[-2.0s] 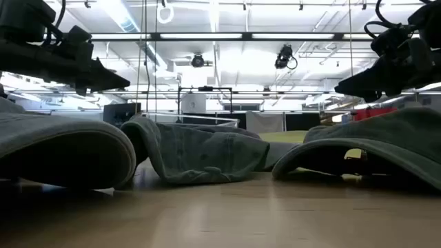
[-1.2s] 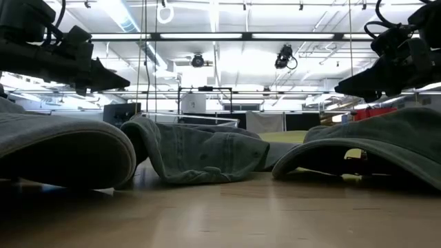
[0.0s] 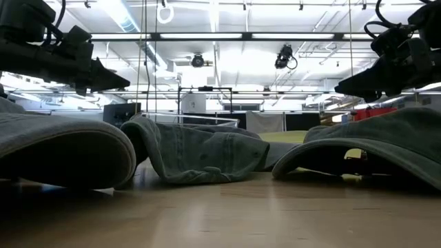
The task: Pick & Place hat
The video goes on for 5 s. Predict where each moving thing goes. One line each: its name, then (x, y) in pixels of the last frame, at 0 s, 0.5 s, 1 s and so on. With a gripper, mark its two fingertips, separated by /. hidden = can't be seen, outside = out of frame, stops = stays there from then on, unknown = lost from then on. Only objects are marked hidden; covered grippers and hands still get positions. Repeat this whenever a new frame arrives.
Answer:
dark green baseball cap: hidden hidden hidden hidden hidden hidden hidden hidden (140, 45) (176, 78) (179, 116)
faded green baseball cap: (194, 150) (194, 150) (194, 150) (194, 150) (194, 150) (194, 150) (194, 150) (199, 152) (216, 154) stops
robot's left gripper: (129, 85)/(129, 85) (129, 85)/(129, 85) (129, 84)/(129, 84) (133, 63)/(133, 63) (135, 47)/(134, 40) (142, 51)/(142, 41) (62, 108)/(69, 105) (66, 133)/(69, 131) (137, 20)/(137, 20) (176, 39)/(176, 39) (172, 90)/(172, 90)

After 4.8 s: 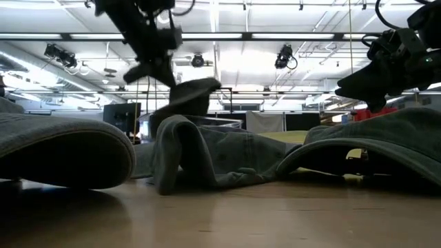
dark green baseball cap: (183, 112) (174, 121) (171, 127) (172, 129) (172, 129) (172, 129) (172, 129) (172, 129) stops
faded green baseball cap: (216, 154) (216, 154) (216, 154) (216, 154) (215, 155) (209, 153) (198, 113) (186, 52) (180, 94) (177, 100) (175, 105)
clear plastic bin: (190, 137) (181, 137) (176, 136) (175, 136) (175, 136) (175, 136) (175, 136) (175, 136) (175, 136) (169, 136) (165, 136)
robot's left gripper: (174, 87)/(174, 87) (174, 93)/(174, 93) (173, 102)/(168, 108) (194, 63)/(188, 57) (206, 120)/(206, 117) (205, 147)/(207, 149) (200, 80)/(200, 80) (180, 54)/(180, 54) (168, 104)/(170, 103) (163, 107)/(171, 106) (180, 66)/(187, 64)
robot's right gripper: (337, 86)/(335, 93) (337, 86)/(335, 93) (337, 86)/(335, 93) (333, 52)/(330, 60) (336, 77)/(334, 84) (337, 82)/(335, 88) (338, 84)/(336, 90) (338, 85)/(336, 91) (340, 91)/(338, 96) (340, 90)/(338, 96) (339, 77)/(335, 84)

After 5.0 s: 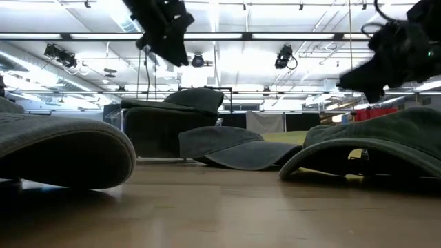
olive green baseball cap: (372, 145) (372, 145) (372, 145) (366, 145) (356, 143) (320, 121) (292, 100) (295, 99) (305, 104) (311, 114) (297, 115)
grey baseball cap: (239, 147) (239, 147) (239, 147) (237, 148) (232, 148) (225, 143) (219, 139) (218, 140) (221, 143) (228, 147) (228, 147)
robot's left gripper: (180, 66)/(187, 64) (188, 56)/(193, 55) (187, 57)/(192, 57) (185, 59)/(190, 59) (185, 59)/(190, 59) (205, 47)/(205, 40) (245, 64)/(244, 62) (274, 55)/(271, 54) (274, 54)/(274, 53) (278, 61)/(275, 57) (285, 74)/(284, 73)
robot's right gripper: (339, 77)/(335, 84) (329, 62)/(324, 71) (359, 112)/(353, 122) (375, 160)/(362, 165) (358, 153)/(357, 154) (288, 95)/(288, 96) (266, 73)/(265, 73) (276, 67)/(275, 67) (286, 67)/(286, 68) (294, 69)/(294, 70) (287, 68)/(286, 69)

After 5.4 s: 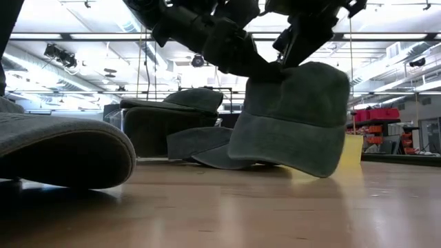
olive green baseball cap: (291, 118) (256, 80) (204, 56) (178, 65) (176, 77) (174, 88) (173, 91) stops
robot's left gripper: (282, 73)/(282, 73) (268, 54)/(268, 54) (193, 3)/(193, 3) (174, 52)/(173, 52) (169, 83)/(167, 82) (170, 81)/(166, 82) (174, 40)/(169, 34) (176, 77)/(169, 79) (158, 77)/(155, 86) (159, 73)/(159, 73) (204, 54)/(204, 54)
robot's right gripper: (286, 75)/(284, 77) (316, 89)/(308, 93) (317, 89)/(309, 94) (310, 87)/(302, 91) (306, 85)/(297, 89) (305, 85)/(297, 89) (305, 85)/(297, 89) (303, 84)/(295, 88) (299, 82)/(291, 86) (297, 81)/(290, 86) (289, 77)/(281, 81)

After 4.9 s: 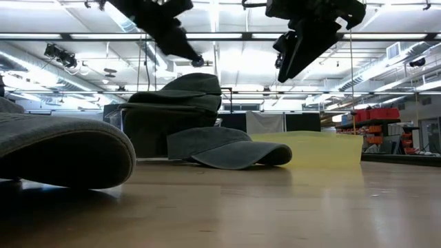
dark green baseball cap: (170, 132) (170, 132) (166, 132) (161, 132) (158, 132) (157, 132) (156, 133) stops
faded green baseball cap: (173, 107) (173, 107) (169, 107) (165, 106) (162, 107) (161, 108) (159, 110) stops
olive green baseball cap: (176, 92) (176, 92) (172, 89) (167, 87) (164, 87) (163, 90) (162, 92) (161, 93) (160, 93) (159, 93) (156, 92)
clear plastic bin: (165, 136) (165, 136) (162, 136) (159, 136) (157, 136) (155, 136) stops
robot's left gripper: (199, 59)/(199, 59) (203, 63)/(203, 63) (206, 82)/(206, 82) (188, 79)/(188, 79) (176, 49)/(176, 49) (143, 82)/(143, 82) (145, 99)/(145, 99) (144, 107)/(144, 107) (154, 84)/(154, 84) (156, 117)/(156, 117) (153, 114)/(153, 114)
robot's right gripper: (289, 77)/(281, 81) (289, 77)/(280, 81) (287, 76)/(278, 80) (263, 67)/(255, 70) (210, 105)/(210, 105) (188, 101)/(188, 101) (188, 97)/(188, 97) (192, 108)/(192, 108) (195, 103)/(195, 103) (195, 101)/(195, 101) (202, 108)/(202, 108)

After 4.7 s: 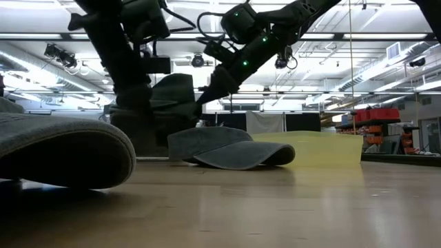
faded green baseball cap: (157, 112) (155, 108) (154, 109) (154, 110) (153, 110) (152, 111) (151, 112) (151, 113) (150, 115) (150, 117) (152, 119)
olive green baseball cap: (159, 93) (154, 91) (152, 91) (150, 92) (148, 93) (146, 95) (146, 96) (146, 98) (143, 105) (140, 112) (145, 110)
robot's left gripper: (153, 121)/(153, 121) (152, 112)/(152, 112) (146, 117)/(146, 117) (144, 120)/(144, 121) (144, 130)/(144, 130) (145, 128)/(145, 128) (151, 115)/(151, 115) (167, 77)/(167, 77) (137, 104)/(137, 104) (130, 129)/(130, 129) (136, 119)/(136, 119)
robot's right gripper: (198, 103)/(198, 103) (201, 107)/(201, 107) (186, 71)/(186, 71) (189, 86)/(189, 86) (178, 84)/(178, 84) (175, 97)/(175, 97) (178, 102)/(178, 102) (180, 107)/(180, 107) (181, 108)/(181, 108) (179, 107)/(179, 107) (178, 105)/(178, 105)

